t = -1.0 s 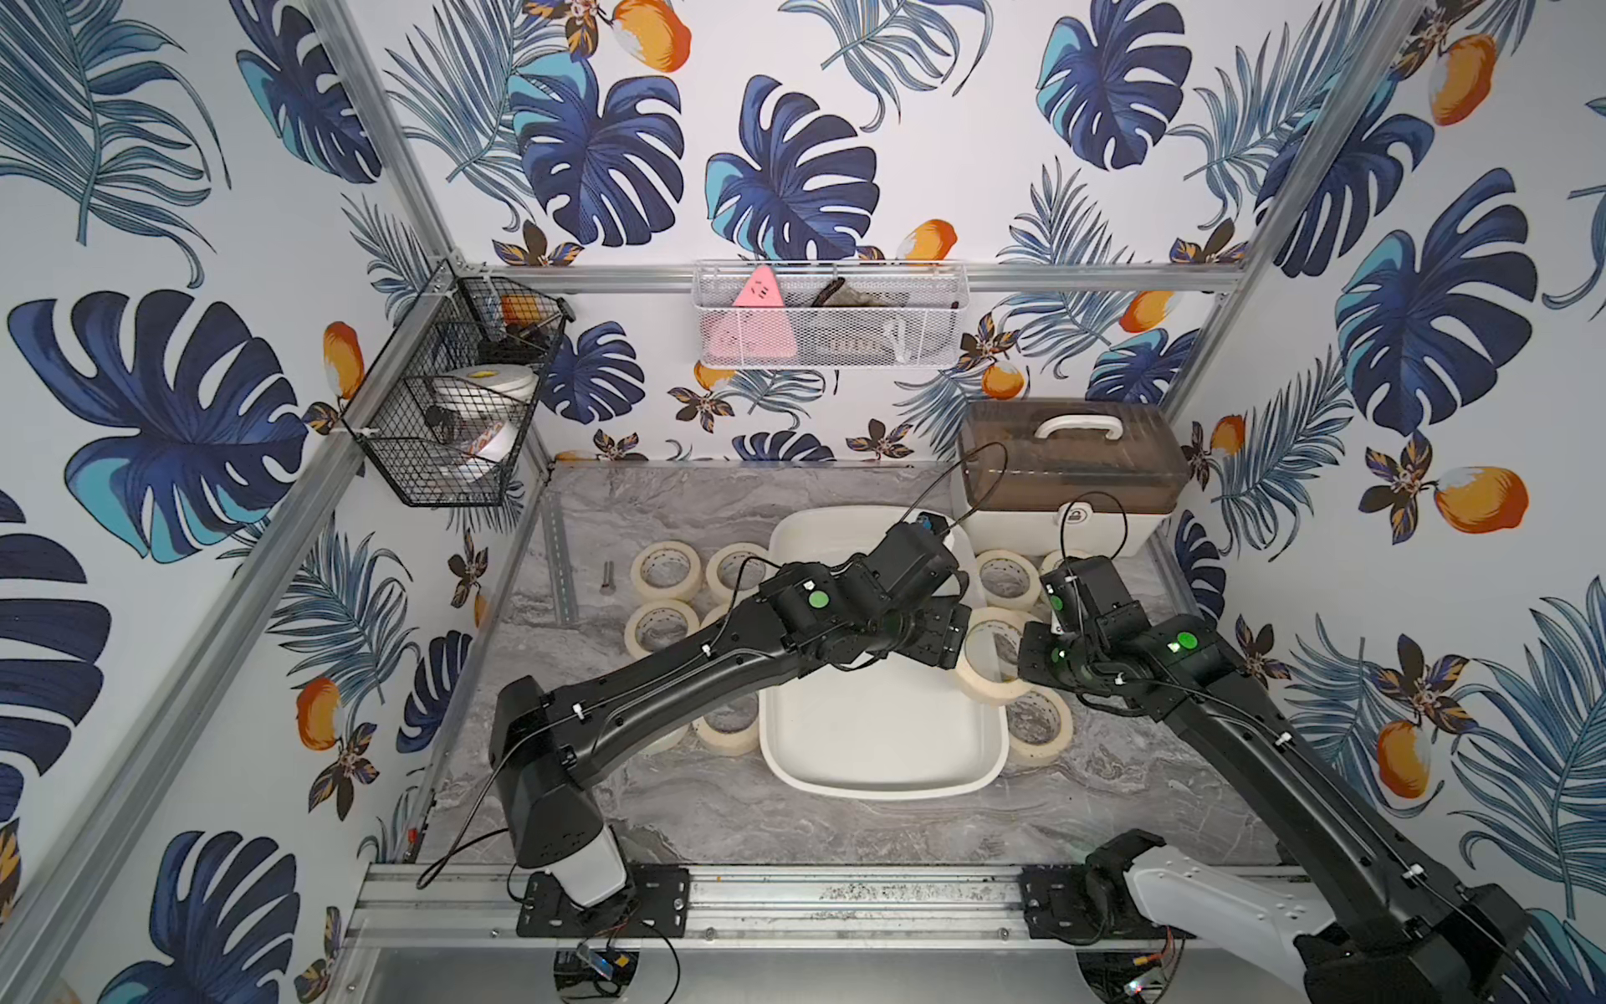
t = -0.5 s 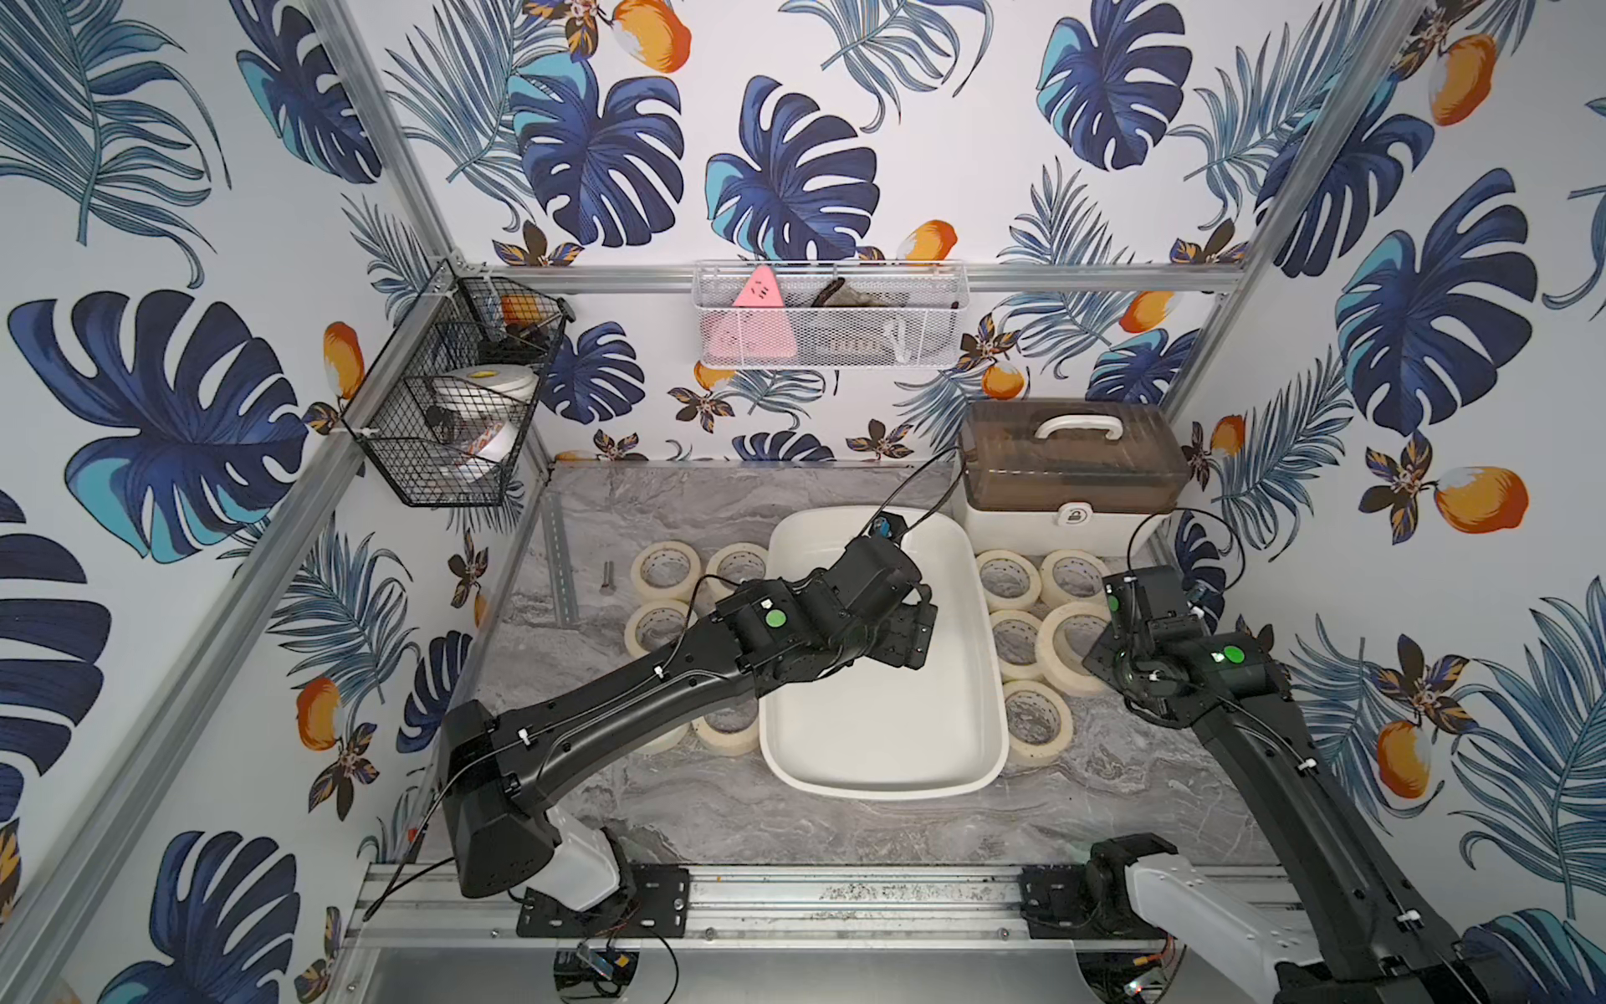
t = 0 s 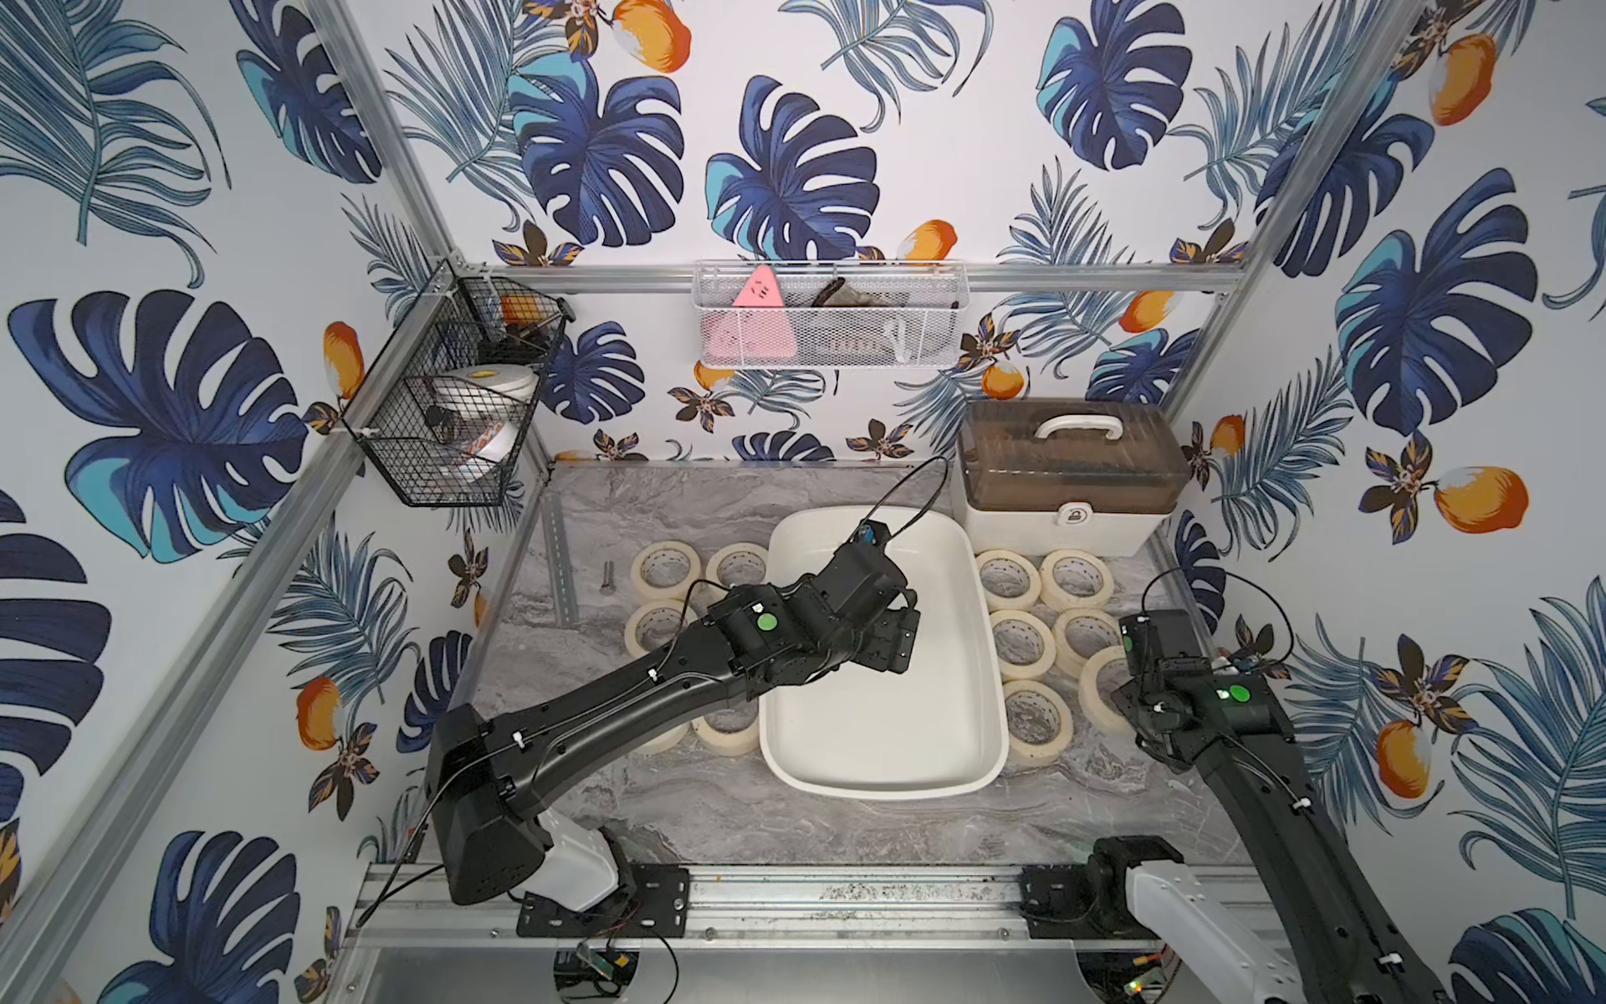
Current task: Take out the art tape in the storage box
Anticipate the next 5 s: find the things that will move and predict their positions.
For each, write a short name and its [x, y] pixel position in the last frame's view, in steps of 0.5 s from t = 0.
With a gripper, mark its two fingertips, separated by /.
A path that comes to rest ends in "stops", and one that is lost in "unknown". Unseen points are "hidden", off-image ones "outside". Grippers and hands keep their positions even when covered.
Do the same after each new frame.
cream masking tape roll: [1122, 690] [1124, 738] [1117, 740] [1112, 731] stops
robot's left gripper: [849, 609]/[911, 628] [840, 616]/[902, 634] [836, 620]/[897, 637] [835, 620]/[897, 637] [834, 621]/[895, 637] [823, 607]/[884, 622] [753, 563]/[823, 576] [643, 583]/[709, 580] [607, 609]/[670, 603] [634, 611]/[694, 611] [638, 605]/[697, 606]
robot's right gripper: [1155, 715]/[1166, 727] [1153, 764]/[1161, 777] [1142, 766]/[1150, 779] [1131, 750]/[1139, 762] [1126, 723]/[1146, 752] [1108, 650]/[1151, 697] [1080, 594]/[1138, 639] [1060, 597]/[1118, 630] [1049, 606]/[1109, 628] [1023, 608]/[1081, 621] [1014, 597]/[1073, 606]

